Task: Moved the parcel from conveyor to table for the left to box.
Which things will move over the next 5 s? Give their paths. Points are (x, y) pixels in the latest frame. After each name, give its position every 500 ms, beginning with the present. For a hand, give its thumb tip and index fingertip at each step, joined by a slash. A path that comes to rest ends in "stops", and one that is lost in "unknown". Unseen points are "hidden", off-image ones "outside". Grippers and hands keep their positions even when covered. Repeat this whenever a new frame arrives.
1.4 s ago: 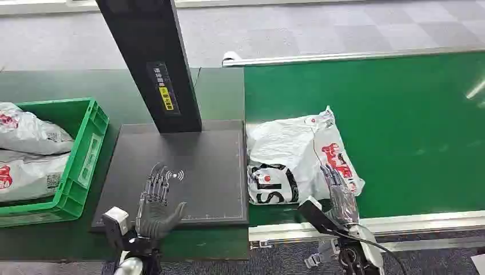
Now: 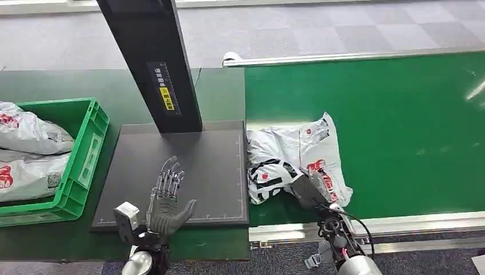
white printed plastic parcel: (296, 163) (303, 158) (296, 155) (233, 165) (189, 172) (181, 174) (171, 172) (142, 168) (144, 166) (191, 167) (216, 171)
left robot hand: (193, 201)/(179, 163) (184, 202)/(167, 162) (176, 202)/(155, 160) (167, 196)/(145, 155) (155, 192)/(133, 153) (140, 190)/(114, 151) (115, 183)/(86, 143) (80, 167)/(49, 125) (82, 165)/(58, 123) (140, 185)/(138, 144) (171, 193)/(182, 179)
right robot hand: (292, 177)/(305, 169) (309, 175)/(324, 163) (309, 175)/(323, 159) (239, 180)/(248, 164) (193, 186)/(197, 172) (186, 201)/(187, 173) (201, 215)/(203, 163) (234, 212)/(247, 157) (257, 209)/(275, 153) (262, 207)/(282, 151) (267, 198)/(292, 145)

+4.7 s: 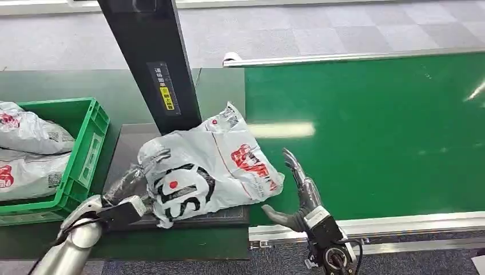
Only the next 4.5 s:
white printed plastic parcel: (210, 168) (215, 173) (200, 167) (156, 145) (96, 126) (36, 108) (5, 92) (13, 85) stops
left robot hand: (164, 193)/(170, 153) (168, 193)/(178, 180) (144, 173)/(153, 161) (114, 144)/(125, 129) outside outside outside outside outside (67, 141)/(34, 110)
right robot hand: (264, 207)/(284, 150) (269, 198)/(294, 144) (273, 199)/(298, 144) (277, 202)/(302, 148) (277, 200)/(303, 147) (277, 199)/(303, 147) (278, 198)/(305, 147) (281, 197)/(307, 147) stops

